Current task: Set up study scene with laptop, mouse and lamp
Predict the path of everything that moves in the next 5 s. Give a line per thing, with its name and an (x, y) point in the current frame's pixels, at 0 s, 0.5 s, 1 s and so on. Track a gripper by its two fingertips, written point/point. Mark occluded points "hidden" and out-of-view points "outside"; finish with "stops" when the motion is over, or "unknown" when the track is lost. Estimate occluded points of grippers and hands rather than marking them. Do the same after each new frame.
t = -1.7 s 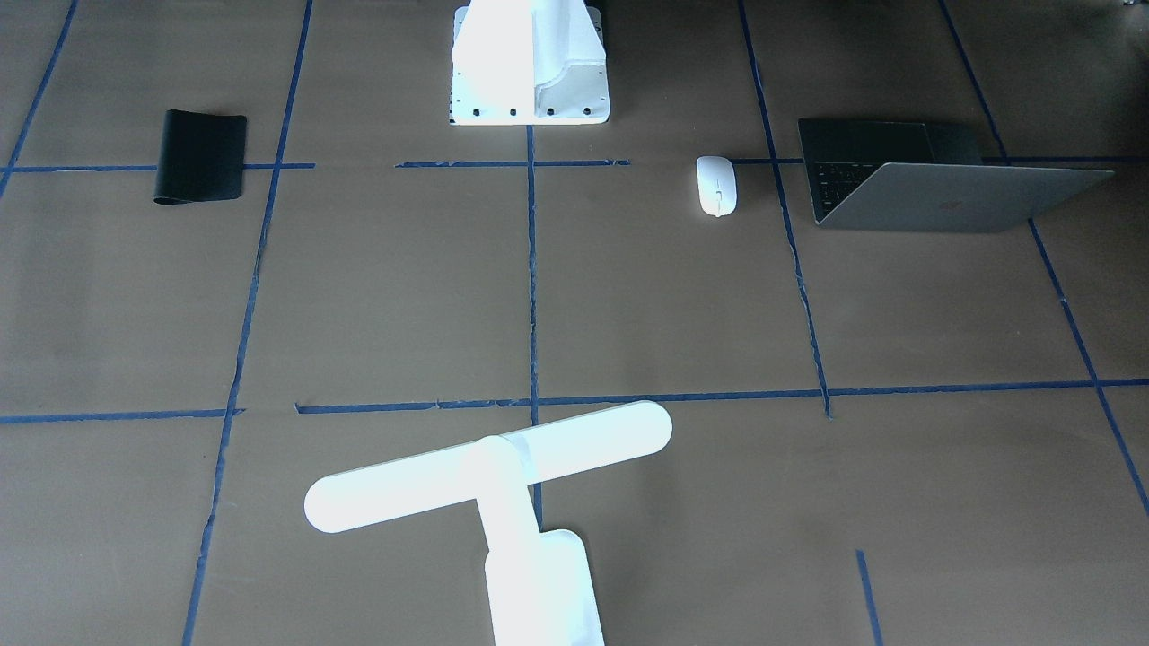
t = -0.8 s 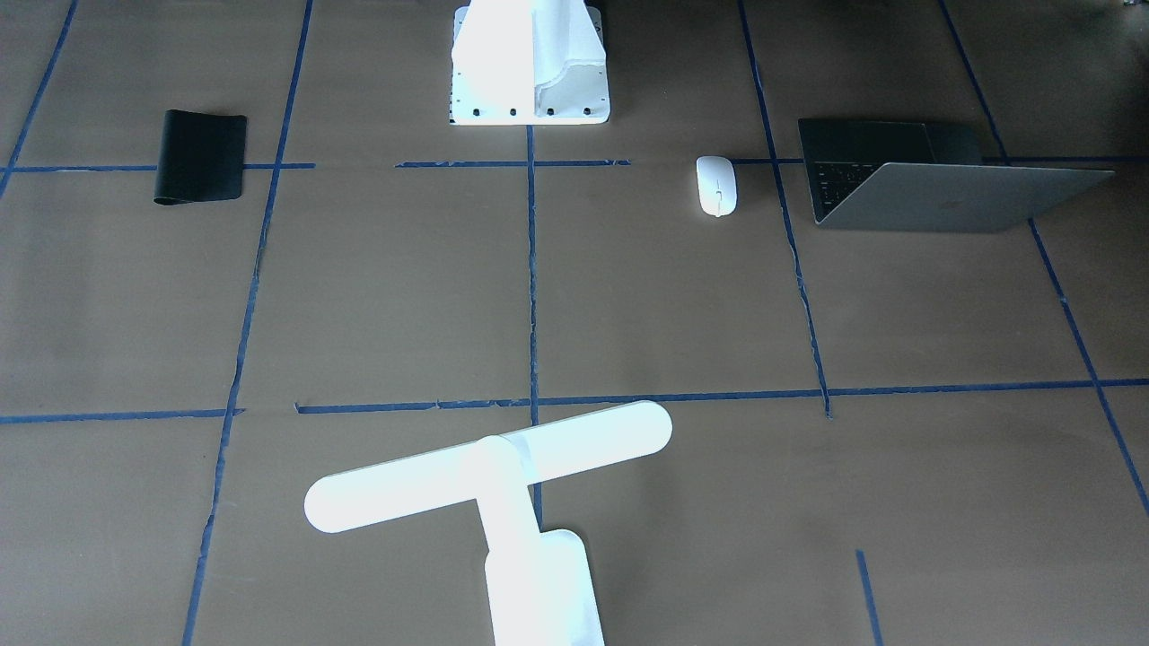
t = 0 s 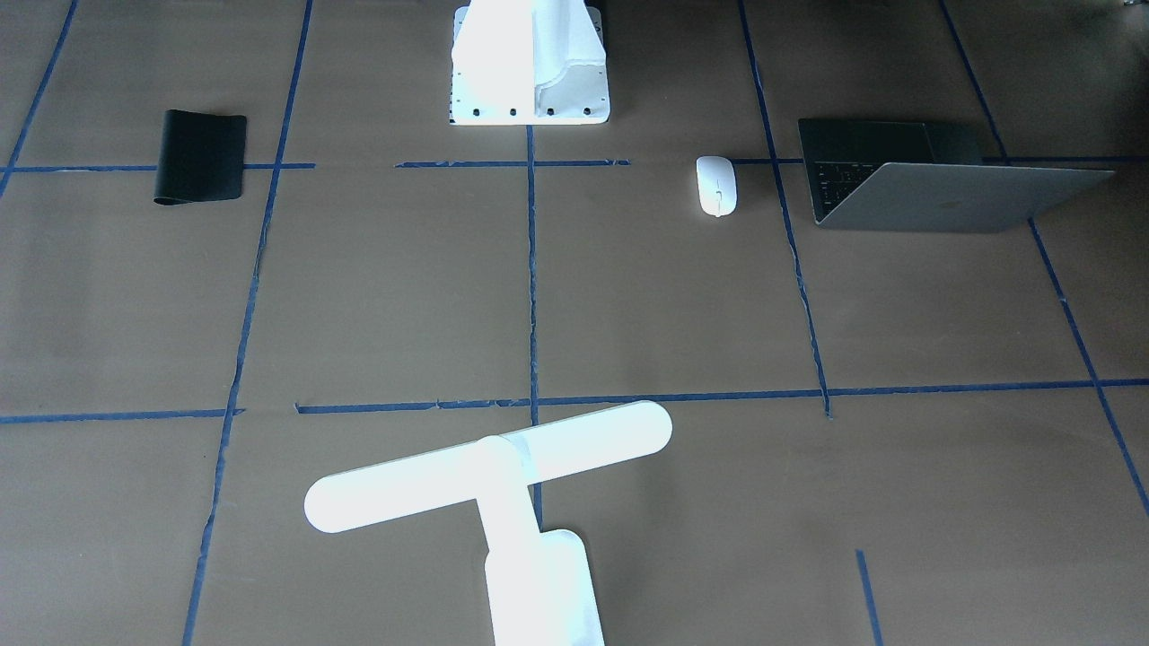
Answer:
robot's left gripper: outside outside outside (1120, 192)/(1075, 218) (1042, 149)/(1016, 191) (1020, 144)/(1006, 195) (1021, 143)/(1010, 196) (1021, 146)/(1011, 200) (1016, 151)/(1008, 202) (1009, 165)/(1004, 197) (1002, 181)/(1002, 184)

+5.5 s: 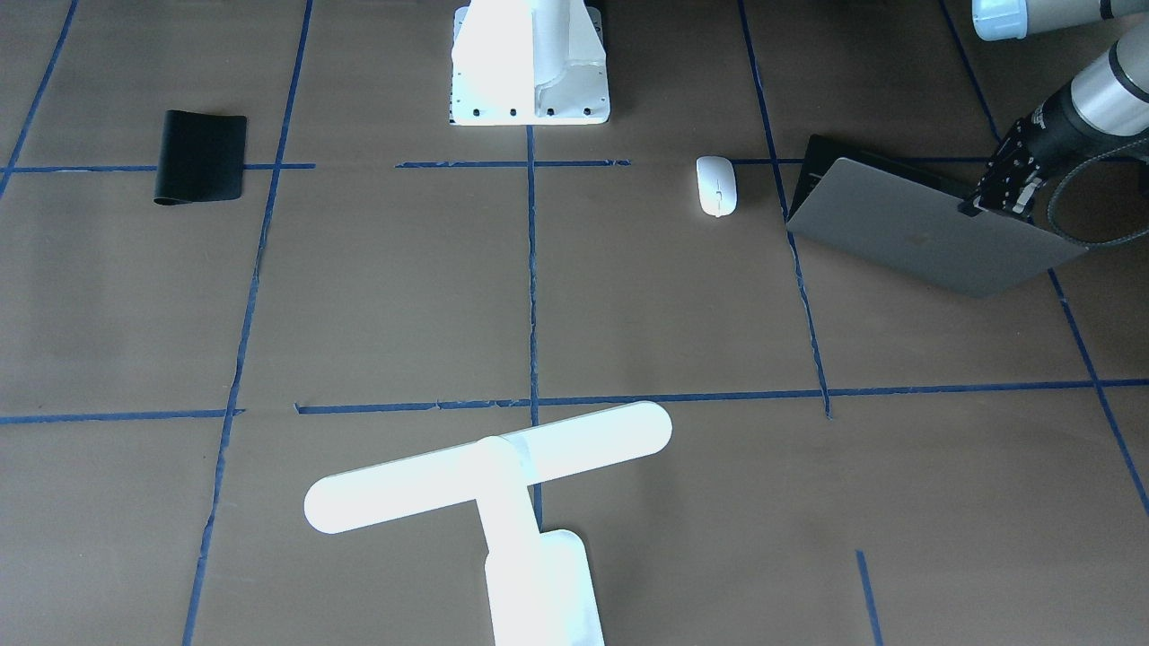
grey laptop: (932, 217) (832, 267) (733, 317) (633, 367) (608, 384) (584, 401) (567, 413) stops
white desk lamp: (508, 511) (508, 511) (508, 511) (508, 511) (517, 515) (527, 519) (536, 521) (546, 518) stops
robot's left gripper: (962, 211)/(962, 214) (900, 284)/(900, 287) (774, 325)/(774, 328) (642, 365)/(641, 368) (580, 411)/(580, 414) (569, 428)/(569, 432) (570, 402)/(570, 439) (649, 285)/(646, 348) (738, 197)/(719, 240) (757, 186)/(734, 226) (772, 182)/(747, 221)
robot's right gripper: outside outside outside outside outside outside outside outside outside (52, 248)/outside (106, 207)/(53, 246)

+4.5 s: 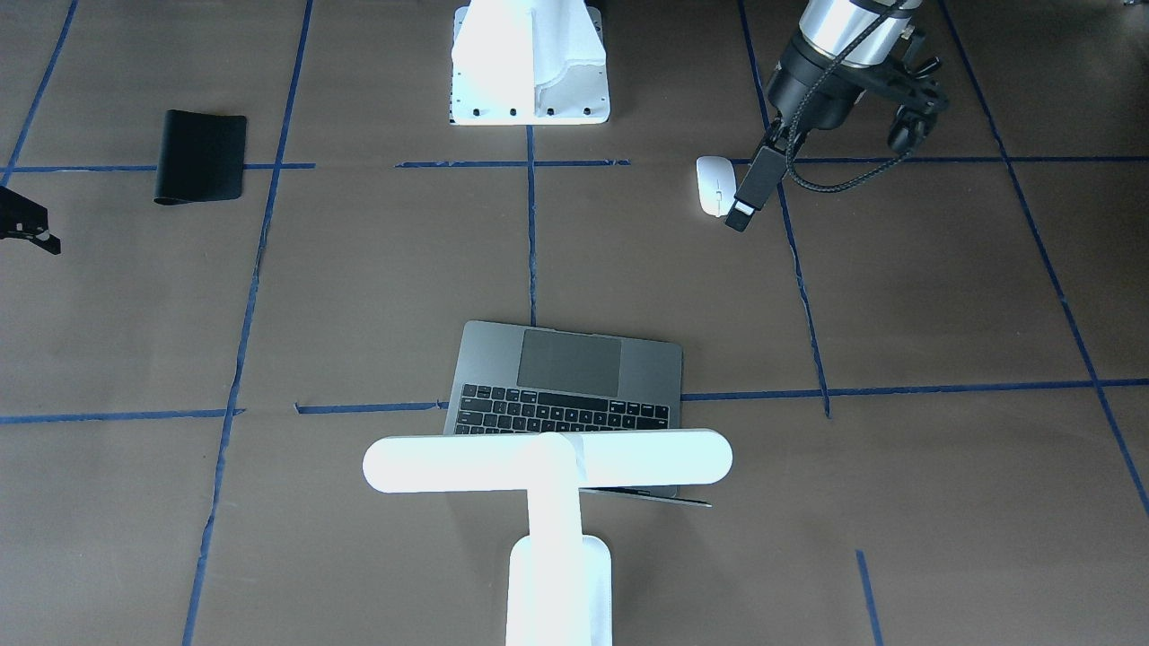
black mouse pad: (201, 156) (201, 156) (201, 156) (201, 156) (201, 156) (202, 156) (204, 155) (206, 155) (214, 196) (227, 261) (240, 327)
robot's right gripper: (56, 247)/outside (107, 205)/(55, 244) (130, 167)/(84, 192) (146, 166)/(100, 182) (166, 169)/(118, 179) (183, 170)/(143, 177) (185, 172)/(156, 178) (176, 166)/(175, 167) (149, 170)/(148, 170) (141, 242)/(140, 242) (202, 324)/(201, 324)

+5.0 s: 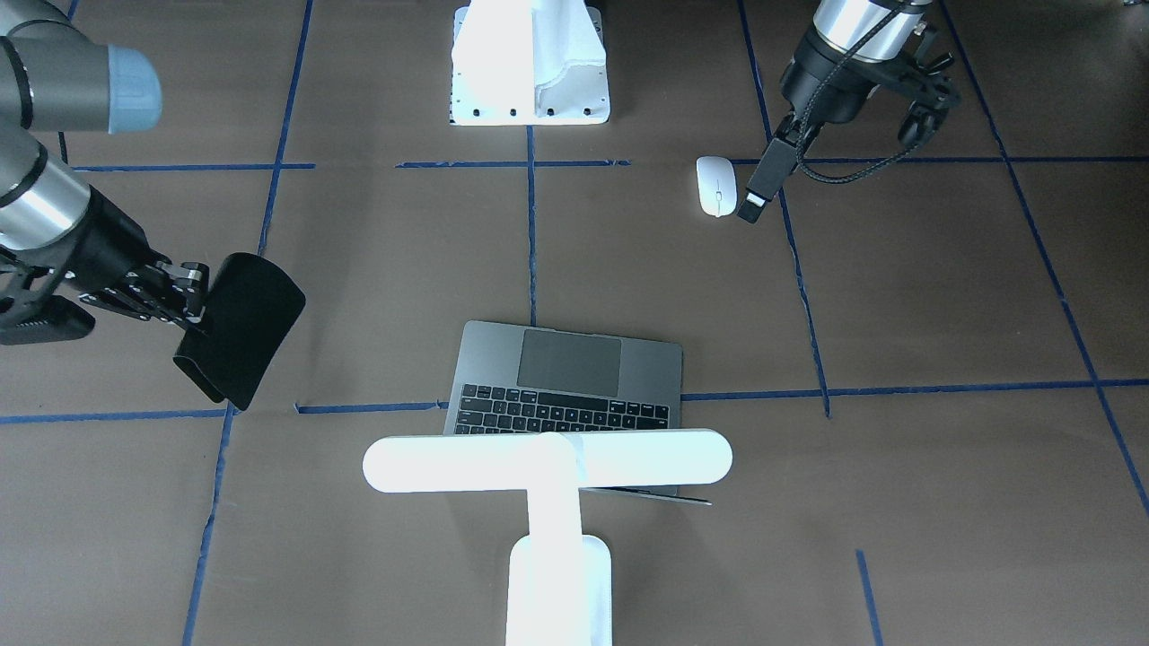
black mouse pad: (241, 330) (325, 382) (357, 388) (371, 403) (376, 425) (380, 446) (386, 452) stops
robot's left gripper: (771, 180)/(746, 218) (778, 182)/(752, 220) (784, 179)/(758, 216) (784, 176)/(757, 213) (784, 174)/(758, 210) (785, 166)/(759, 202) (787, 161)/(762, 197) (804, 159)/(779, 196) (785, 137)/(745, 169) (770, 135)/(717, 151) (752, 155)/(697, 161)
robot's right gripper: (207, 328)/(206, 329) (300, 387)/(299, 387) (353, 399)/(351, 399) (362, 419)/(361, 419) (347, 438)/(345, 438) (362, 459)/(358, 459) (384, 461)/(327, 465) (313, 460)/(232, 461) (171, 420)/(90, 421) (104, 365)/(25, 372) (92, 336)/(15, 344)

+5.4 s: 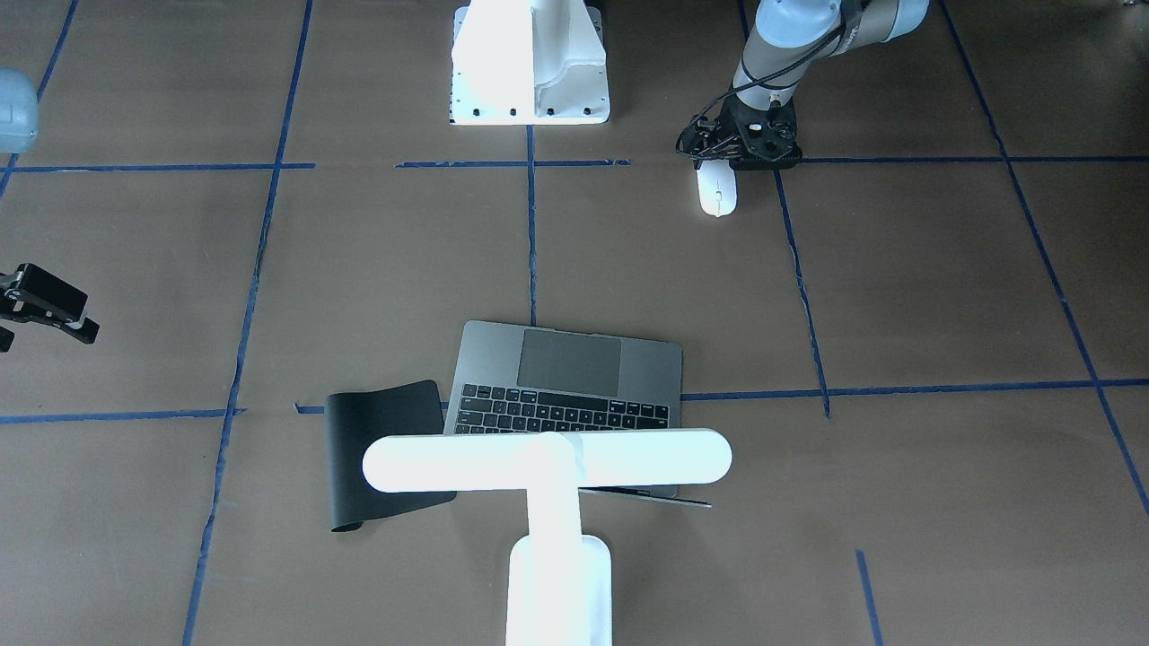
white computer mouse: (716, 185) (716, 185) (716, 185) (687, 197) (658, 210) (629, 222) (531, 277) (461, 333) (414, 387) (382, 441) (382, 453)
robot's left gripper: (751, 167)/(697, 168) (744, 185)/(691, 184) (741, 189)/(689, 188) (724, 191)/(691, 190) (703, 198)/(668, 196) (617, 245)/(578, 240) (522, 299)/(480, 295) (457, 366)/(413, 363) (433, 401)/(388, 400) (410, 426)/(363, 425) (396, 435)/(344, 434)
robot's right gripper: (92, 335)/(14, 343) (93, 335)/(16, 343) (95, 334)/(17, 343) (96, 335)/(19, 343) (98, 334)/(20, 343) (94, 334)/(17, 341) (88, 336)/(11, 341) (47, 322)/outside (11, 279)/outside stops

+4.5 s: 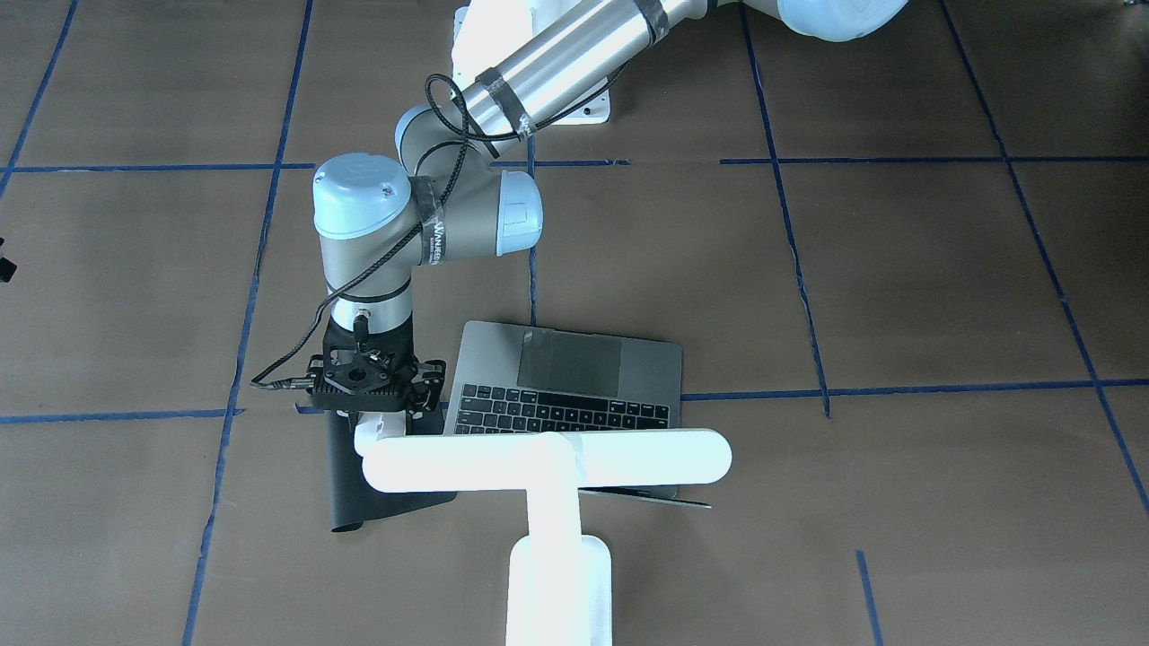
robot's left gripper: (409, 427)/(361, 426) (397, 435)/(343, 434) (399, 426)/(320, 423) (444, 393)/(365, 389) (657, 314)/(586, 298) (926, 252)/(854, 231) (1141, 214)/(1065, 200) outside outside/(1141, 187) stops
robot's right gripper: (9, 273)/outside (7, 273)/outside (5, 271)/outside outside outside outside outside outside outside outside outside

